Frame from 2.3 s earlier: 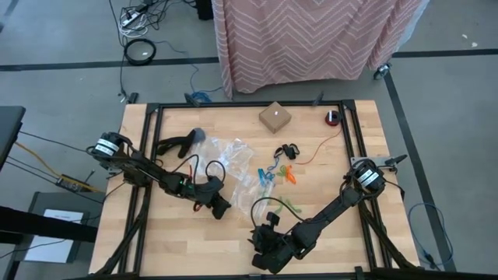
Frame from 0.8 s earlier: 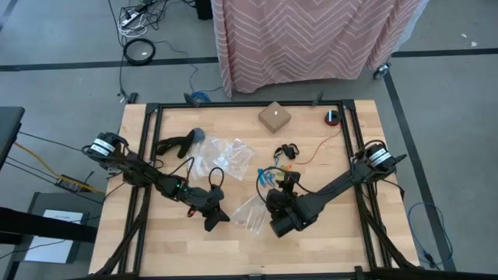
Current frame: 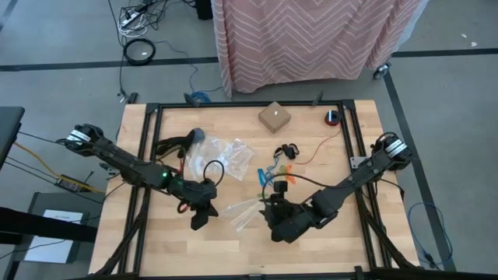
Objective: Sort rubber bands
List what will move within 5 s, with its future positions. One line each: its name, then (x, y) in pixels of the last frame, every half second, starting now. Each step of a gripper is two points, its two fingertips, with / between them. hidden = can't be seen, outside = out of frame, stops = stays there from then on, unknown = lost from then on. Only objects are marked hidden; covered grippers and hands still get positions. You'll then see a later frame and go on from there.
clear plastic zip bag: (247, 210) (241, 215) (240, 215) (239, 212) (237, 206) (234, 194) (230, 188) (227, 187) (224, 186) stops
robot's left gripper: (217, 215)/(217, 215) (214, 219)/(214, 219) (215, 218)/(215, 218) (217, 218)/(217, 218) (221, 216)/(220, 219) (213, 178)/(213, 184) (207, 169)/(207, 175) (207, 173)/(207, 179) (205, 172)/(204, 179) (202, 177)/(200, 184) (202, 180)/(199, 186)
robot's right gripper: (260, 210)/(260, 201) (253, 210)/(253, 201) (251, 207)/(251, 200) (250, 203)/(250, 202) (254, 194)/(254, 194) (255, 187)/(255, 187) (249, 185)/(249, 185) (249, 184)/(249, 184) (246, 184)/(246, 184) stops

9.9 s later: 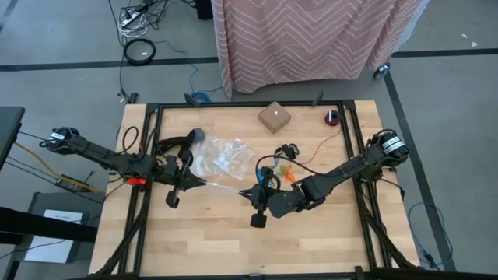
clear plastic zip bag: (218, 190) (218, 185) (219, 182) (221, 181) (224, 180) stops
robot's left gripper: (206, 183)/(206, 184) (208, 179)/(208, 179) (207, 175)/(207, 175) (208, 174)/(208, 174) (212, 174)/(212, 174) stops
robot's right gripper: (240, 192)/(240, 192) (237, 192)/(239, 183) (226, 182)/(229, 170) (223, 178)/(225, 166) (225, 180)/(227, 168) (224, 177)/(226, 165) (224, 177)/(225, 167) (224, 176)/(225, 166) (223, 174)/(224, 165) (220, 176)/(220, 171) (225, 173)/(225, 170)

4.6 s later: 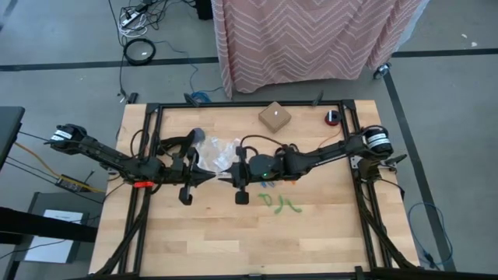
robot's right gripper: (218, 178)/(218, 175) (227, 174)/(227, 168) (223, 177)/(224, 166) (222, 174)/(222, 166) (222, 174)/(222, 167) (218, 176)/(218, 169) (221, 177)/(222, 170) (222, 175)/(222, 173) (224, 176)/(224, 175) (228, 178)/(228, 178) (236, 180)/(236, 179)

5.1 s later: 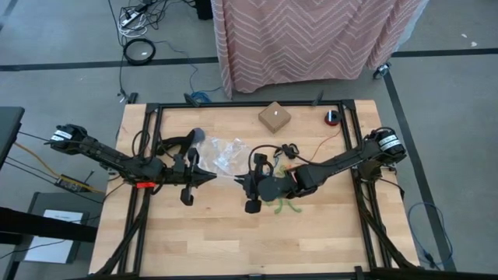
robot's right gripper: (237, 180)/(237, 180) (242, 180)/(243, 179) (246, 181)/(246, 181) (249, 182)/(249, 181) (251, 183)/(251, 181) (258, 188)/(259, 178) (278, 190)/(281, 181) (257, 190)/(260, 179) (253, 186)/(254, 179) (253, 177)/(253, 177) (246, 178)/(246, 178)

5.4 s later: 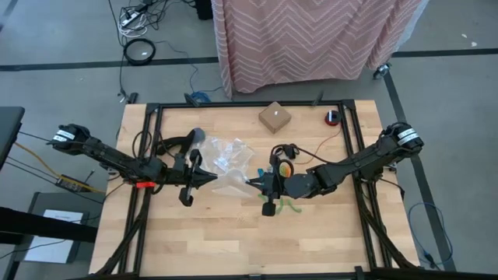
robot's right gripper: (246, 182)/(246, 182) (256, 179)/(257, 175) (246, 176)/(246, 171) (238, 175)/(238, 172) (236, 175)/(236, 170) (233, 176)/(233, 171) (231, 177)/(231, 172) (232, 178)/(231, 173) (233, 178)/(232, 173) (233, 182)/(232, 177) (233, 182)/(232, 177)

